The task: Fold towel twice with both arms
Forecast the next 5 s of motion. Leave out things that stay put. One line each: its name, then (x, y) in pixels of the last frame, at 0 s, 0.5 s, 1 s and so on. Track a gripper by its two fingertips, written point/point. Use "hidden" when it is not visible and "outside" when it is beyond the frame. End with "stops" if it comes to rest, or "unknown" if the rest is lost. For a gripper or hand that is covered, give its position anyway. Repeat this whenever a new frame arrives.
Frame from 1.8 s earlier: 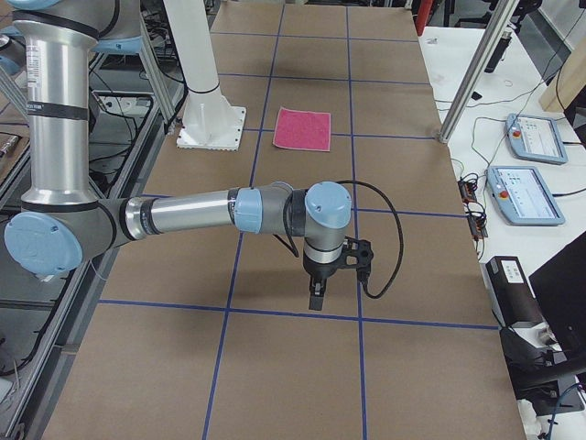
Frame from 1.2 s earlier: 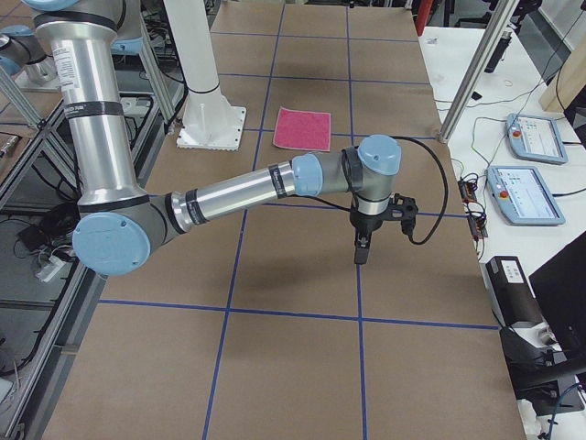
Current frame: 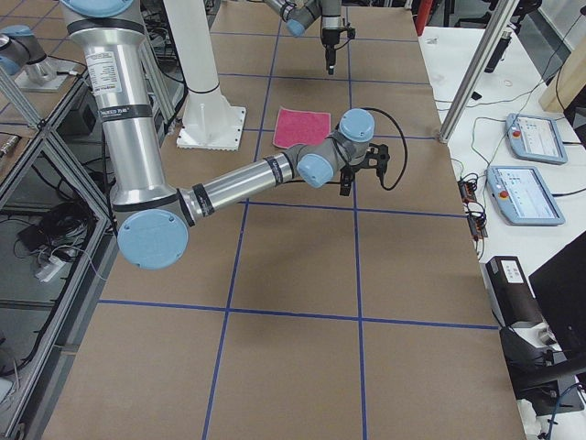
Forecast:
robot's left gripper: (327, 68)/(330, 72) (310, 84)/(315, 87) (296, 93)/(300, 97) (286, 100)/(289, 105) (284, 105)/(286, 109) stops
robot's right gripper: (346, 164)/(344, 189) (339, 147)/(333, 171) (322, 139)/(316, 162) (306, 134)/(301, 156) (301, 133)/(296, 156) (298, 133)/(293, 155) (296, 133)/(292, 155) (291, 133)/(286, 155) (285, 134)/(281, 155) (281, 128)/(275, 148) (281, 129)/(275, 148)

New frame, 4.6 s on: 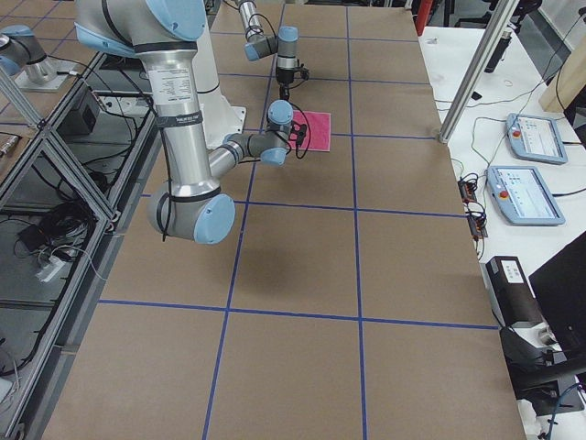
robot's right gripper: (280, 128)/(274, 148) (281, 129)/(275, 148) (283, 128)/(277, 146) (282, 128)/(277, 143) (280, 133)/(277, 141) (281, 127)/(277, 141) (281, 130)/(276, 145) (280, 132)/(275, 146) (277, 140)/(277, 140) (279, 136)/(278, 136) (288, 131)/(288, 131)

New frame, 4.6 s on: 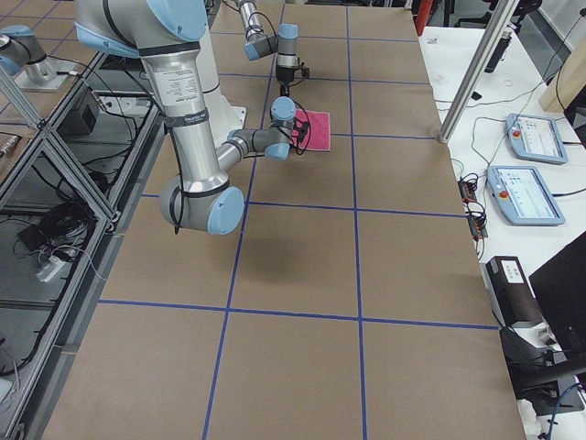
pink and grey towel: (303, 128) (308, 127) (313, 126) (315, 126) stops
robot's left gripper: (283, 108)/(283, 108) (293, 104)/(293, 104) (307, 101)/(308, 101) (313, 102)/(314, 102) (315, 103)/(316, 103) (316, 104)/(316, 104) stops
robot's right gripper: (280, 134)/(279, 134) (291, 131)/(291, 132) (302, 135)/(302, 135) (309, 137)/(309, 137) (313, 137)/(313, 138) (316, 139)/(316, 139) (318, 137)/(318, 137) stops

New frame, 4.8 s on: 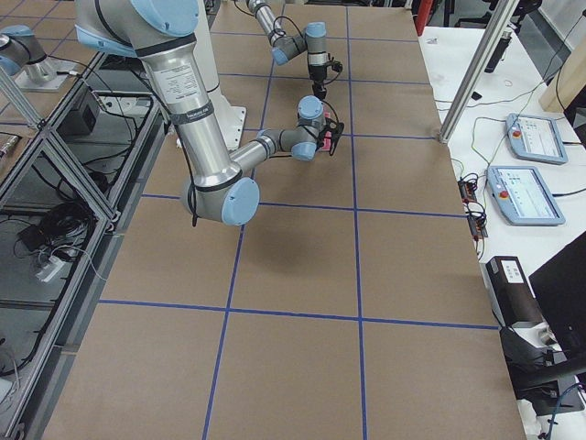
robot's left gripper: (319, 106)/(319, 106) (320, 105)/(320, 105) (318, 102)/(322, 105) (316, 100)/(323, 105) (316, 102)/(323, 106) (317, 106)/(324, 110) (318, 111)/(325, 115) (320, 115)/(327, 120) (322, 119)/(330, 124) (326, 123)/(333, 128) (329, 125)/(337, 130)
robot's right gripper: (321, 138)/(321, 140) (323, 137)/(322, 139) (328, 131)/(322, 144) (331, 127)/(322, 145) (337, 128)/(328, 146) (345, 130)/(335, 149) (350, 133)/(339, 152) (353, 137)/(342, 156) (356, 140)/(345, 159) stops

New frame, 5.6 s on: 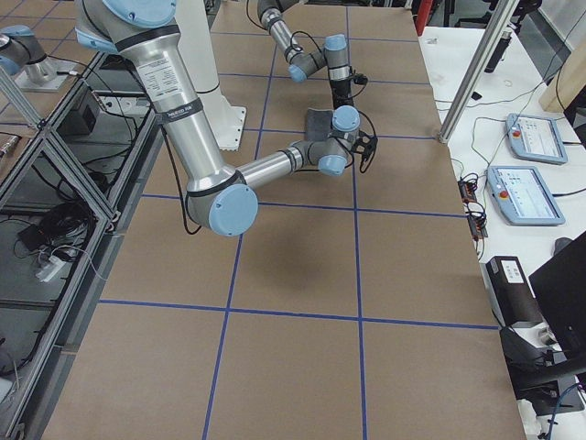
pink and grey towel: (324, 129) (324, 129) (324, 129) (323, 130) (323, 131) (322, 131) (321, 132) (321, 134) (311, 133) (296, 132) (282, 130)
robot's left gripper: (340, 118)/(348, 122) (350, 110)/(360, 113) (353, 105)/(363, 108) (356, 100)/(366, 103) (355, 98)/(365, 101) stops
robot's right gripper: (352, 142)/(341, 161) (340, 137)/(330, 156) (334, 134)/(323, 151) (328, 127)/(318, 144) (321, 133)/(311, 148) (317, 137)/(310, 150) (314, 142)/(310, 148) (312, 142)/(312, 142) (311, 144)/(311, 144) (284, 127)/(284, 128) (261, 108)/(261, 109)

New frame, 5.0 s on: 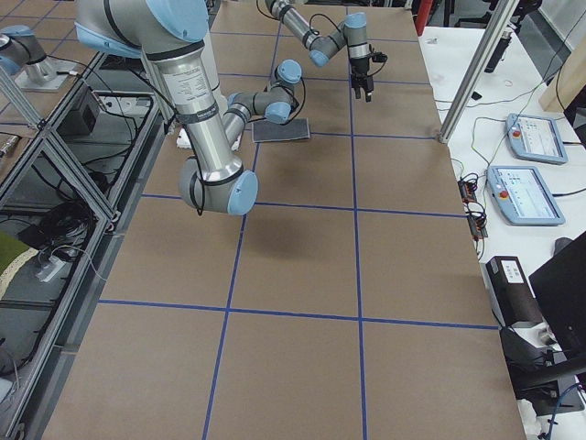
pink and grey towel: (281, 130) (281, 130) (281, 130) (281, 130) (281, 130) (281, 130) (281, 130) (281, 130) (281, 130) (292, 132) (302, 134)
robot's left gripper: (358, 96)/(367, 99) (357, 96)/(366, 99) (344, 96)/(352, 99) (322, 105)/(325, 109) (313, 112)/(314, 115) (310, 114)/(310, 118) (308, 115)/(308, 119) (306, 120)/(306, 121) (304, 122)/(304, 122) (309, 122)/(309, 123) (328, 124)/(328, 124)
robot's right gripper: (262, 107)/(260, 109) (275, 99)/(263, 111) (297, 106)/(283, 120) (318, 114)/(304, 130) (323, 117)/(309, 133) (323, 117)/(310, 133) (323, 118)/(310, 134) (323, 120)/(310, 136) stops

